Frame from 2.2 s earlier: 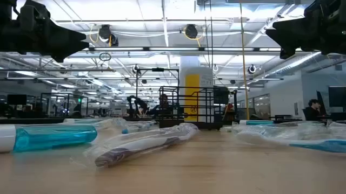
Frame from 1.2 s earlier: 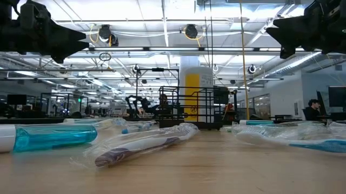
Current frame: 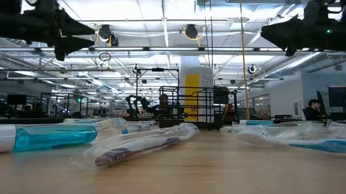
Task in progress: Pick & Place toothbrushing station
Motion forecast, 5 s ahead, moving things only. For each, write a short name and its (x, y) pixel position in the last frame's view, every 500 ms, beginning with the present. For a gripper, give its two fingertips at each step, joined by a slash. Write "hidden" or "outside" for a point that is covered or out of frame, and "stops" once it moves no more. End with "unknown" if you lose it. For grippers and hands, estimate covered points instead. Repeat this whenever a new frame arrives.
wrapped light-blue toothbrush: (92, 122) (92, 122) (92, 122) (92, 122) (91, 122) (91, 122) (94, 117) (128, 83) (146, 52) (155, 44) (163, 41)
robot's left gripper: (97, 44)/(97, 33) (111, 73)/(117, 68) (112, 108)/(118, 107) (108, 124)/(115, 125) (110, 128)/(116, 129) (116, 128)/(117, 128) (121, 120)/(121, 120) (150, 72)/(150, 71) (161, 32)/(161, 31) (161, 17)/(161, 17) (169, 22)/(169, 22)
robot's right gripper: (263, 37)/(262, 40) (258, 43)/(258, 46) stops

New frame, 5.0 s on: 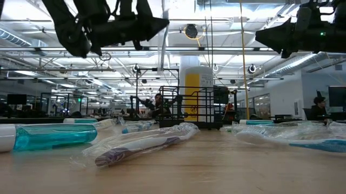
wrapped light-blue toothbrush: (163, 41) (166, 63) (169, 80) (169, 88) (169, 91) (168, 94) (165, 94) stops
robot's left gripper: (169, 22)/(169, 22) (177, 47)/(177, 47) (179, 64)/(179, 64) (176, 70)/(177, 69) (175, 75)/(177, 74) (169, 74)/(176, 72) (155, 59)/(161, 58) (124, 73)/(131, 72) (87, 94)/(93, 98) (81, 92)/(85, 95) (96, 92)/(100, 87)

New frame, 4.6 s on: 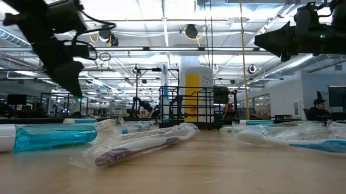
wrapped orange toothbrush: (95, 127) (95, 127) (95, 127) (94, 127) (104, 114) (129, 71) (152, 34) (171, 23) (170, 41) (169, 60) (168, 77)
robot's left gripper: (77, 94)/(82, 96) (98, 94)/(101, 88) (92, 127)/(100, 122) (102, 131)/(108, 127) (124, 112)/(124, 111) (150, 57)/(150, 57) (162, 8)/(162, 8) (176, 9)/(176, 9) (182, 39)/(182, 39) (178, 55)/(178, 55) (169, 60)/(170, 60)

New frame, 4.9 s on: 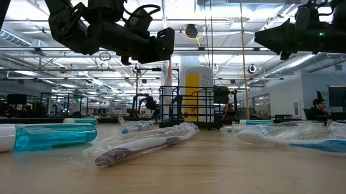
wrapped orange toothbrush: (168, 75) (168, 82) (168, 89) (171, 91) stops
small teal mouthwash bottle: (81, 122) (81, 122) (81, 122) (81, 122) (81, 122) (81, 122) (81, 122) (81, 122) (89, 116) (103, 105) (116, 72)
robot's left gripper: (169, 57)/(170, 57) (169, 66)/(170, 66) (166, 71)/(170, 71) (149, 44)/(157, 44) (116, 47)/(122, 45) (73, 91)/(78, 94) (69, 111)/(74, 113) (68, 122)/(74, 123) (70, 125)/(73, 125) (94, 108)/(97, 106) (114, 71)/(116, 66)
robot's right gripper: (257, 43)/(257, 46) (257, 43)/(257, 46) (257, 43)/(257, 46) (257, 37)/(257, 41) (253, 45)/(253, 49) (253, 41)/(253, 45) (253, 43)/(252, 46) (252, 43)/(252, 47) (252, 43)/(252, 47) (251, 36)/(250, 39) (228, 24)/(226, 27)

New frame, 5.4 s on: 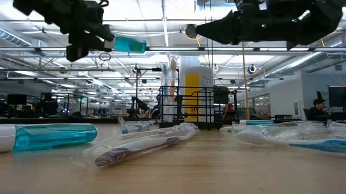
small teal mouthwash bottle: (125, 45) (135, 53) (152, 47) (154, 47) (156, 47) (161, 43) (184, 22) (187, 7) (173, 3) (167, 2) (161, 0)
robot's left gripper: (111, 48)/(112, 41) (120, 55)/(123, 49) (135, 51)/(137, 45) (140, 47)/(143, 40) (143, 49)/(147, 37) (153, 34)/(153, 20) (151, 24)/(149, 19) (166, 20)/(164, 12) (167, 13)/(164, 4) (167, 4)/outside (167, 1)/outside
robot's right gripper: (196, 29)/(195, 31) (177, 42)/(174, 42) (163, 59)/(164, 53) (164, 60)/(164, 56) (165, 61)/(165, 58) (168, 57)/(168, 54) (193, 27)/(193, 27) (186, 18)/(185, 22) (170, 14)/(169, 18) (163, 9)/(162, 14) (161, 10)/(161, 14)

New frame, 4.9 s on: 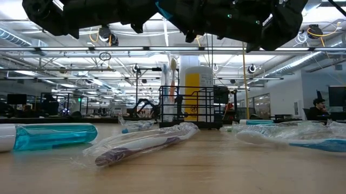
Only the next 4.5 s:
small teal mouthwash bottle: (161, 0) (162, 2) (164, 25) (164, 32) (163, 37) (162, 42) (161, 47) (163, 50) (174, 51) (184, 52)
robot's left gripper: (167, 1)/outside (167, 3)/outside (167, 31)/(167, 27) (167, 36)/(167, 33) (166, 42)/(166, 39) (165, 45)/(165, 42) (164, 50)/(164, 47) (162, 55)/(162, 53) (162, 57)/(162, 53) (161, 58)/(163, 54)
robot's right gripper: (161, 9)/(161, 13) (161, 10)/(160, 19) (176, 14)/(176, 23) (154, 16)/(156, 26) (152, 23)/(153, 29) (152, 25)/(153, 30) (153, 30)/(154, 34) (155, 36)/(156, 39) (158, 33)/(158, 36) (179, 36)/(181, 38)

